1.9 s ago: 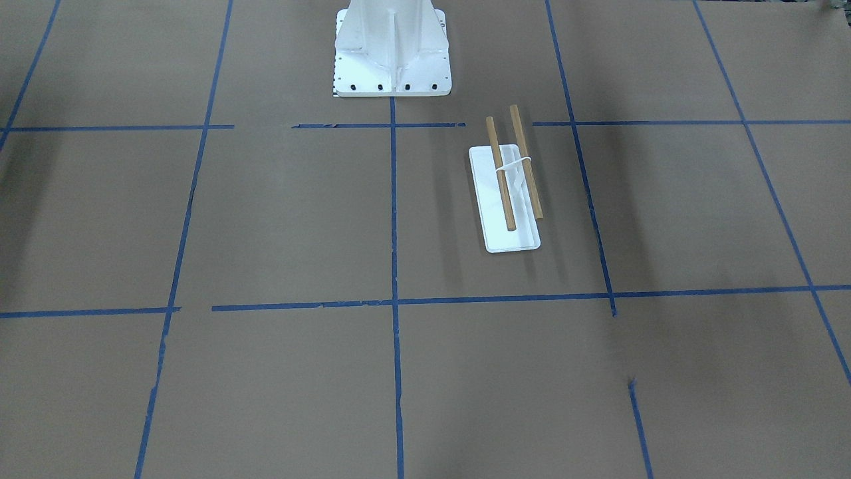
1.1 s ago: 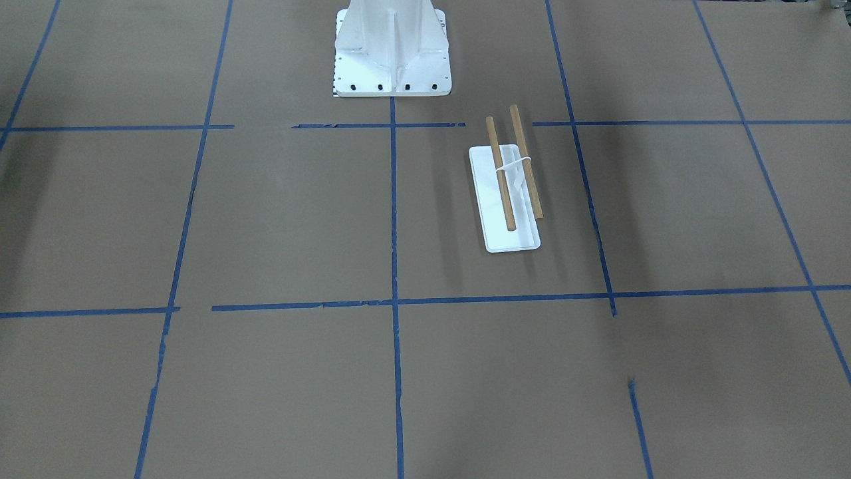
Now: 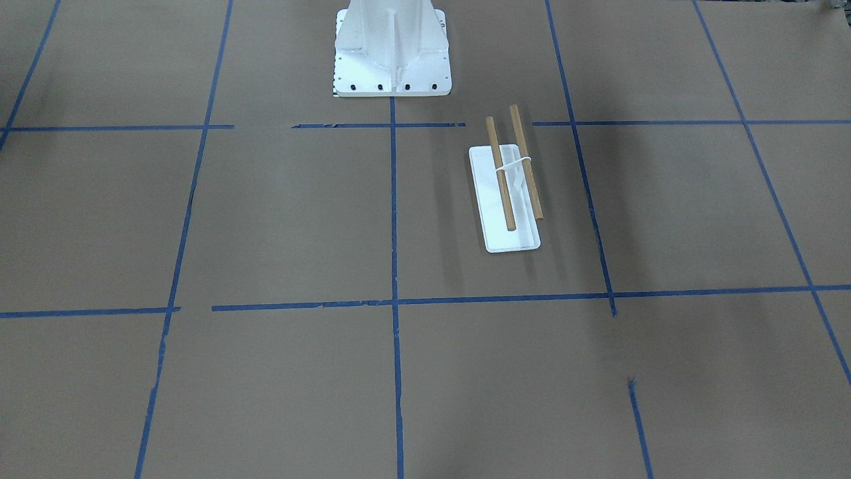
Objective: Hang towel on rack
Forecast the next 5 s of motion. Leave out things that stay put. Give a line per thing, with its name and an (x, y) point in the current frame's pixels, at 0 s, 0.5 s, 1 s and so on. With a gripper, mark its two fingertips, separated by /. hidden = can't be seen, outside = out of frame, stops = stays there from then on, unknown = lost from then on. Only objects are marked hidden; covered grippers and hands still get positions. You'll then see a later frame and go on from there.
purple towel: hidden hidden hidden hidden hidden hidden (141, 279) (203, 265) (295, 243) (370, 225) (377, 217)
robot's left gripper: outside outside outside outside outside outside outside/(841, 219) (765, 255)/(719, 244) (601, 230)/(565, 229) (496, 200)/(460, 205) (454, 188)/(418, 193)
robot's right gripper: outside outside outside outside outside outside (42, 277)/(39, 278) (222, 243)/(220, 244) (318, 218)/(316, 219) (356, 202)/(354, 203) (366, 190)/(364, 191)

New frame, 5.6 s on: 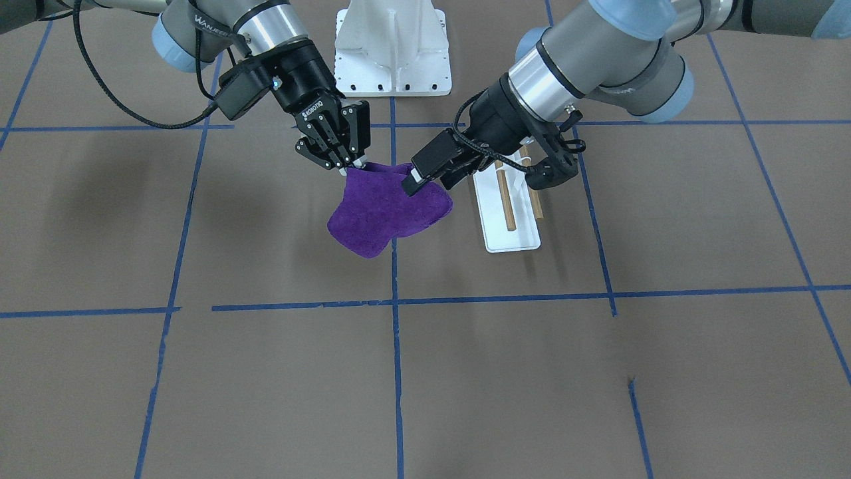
purple towel: (386, 208) (384, 206) (382, 205) (384, 206) (391, 203) (400, 195) (409, 187) (428, 172) (451, 152) (474, 140) (495, 155)
robot's left gripper: (442, 185)/(406, 190) (436, 190)/(404, 194) (416, 192)/(414, 192) (416, 191)/(415, 191) (417, 191)/(416, 191) (410, 179)/(409, 179) (415, 139)/(414, 138) (429, 103)/(428, 102) (463, 91)/(462, 91) (512, 75)/(512, 76) (569, 117)/(569, 118)
robot's right gripper: (367, 187)/(365, 188) (370, 185)/(368, 186) (369, 184)/(367, 185) (374, 178)/(369, 181) (367, 154)/(330, 175) (301, 165)/(255, 181) (196, 188)/(140, 197) (36, 199)/outside outside outside outside

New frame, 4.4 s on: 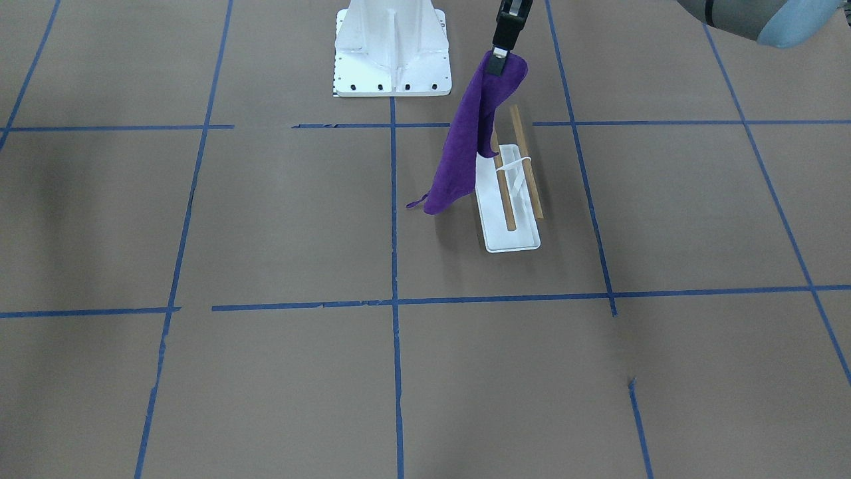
purple towel: (469, 137) (490, 152) (511, 166) (518, 174) (511, 176) (505, 177) stops
robot's left gripper: (500, 74)/(499, 75) (559, 107)/(559, 108) (601, 156)/(601, 156) (621, 165)/(616, 181) (655, 148)/(629, 181) (731, 156)/(686, 187) (845, 172)/(781, 190) outside outside outside outside

